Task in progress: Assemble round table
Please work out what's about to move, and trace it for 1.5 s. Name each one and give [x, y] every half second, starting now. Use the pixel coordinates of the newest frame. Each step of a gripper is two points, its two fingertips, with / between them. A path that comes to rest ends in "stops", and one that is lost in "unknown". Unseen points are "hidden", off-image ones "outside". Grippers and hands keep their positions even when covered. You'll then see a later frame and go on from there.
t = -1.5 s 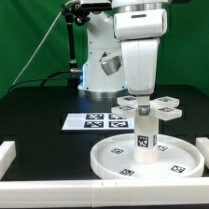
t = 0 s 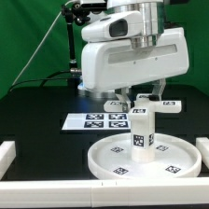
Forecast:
white cylindrical table leg: [143, 133] [144, 133] [147, 133] [147, 135]
white round tabletop: [144, 159] [146, 159] [150, 159] [149, 160]
gripper: [133, 111]/[153, 106] [130, 110]/[156, 106] [134, 108]/[160, 106] [129, 109]/[165, 106]

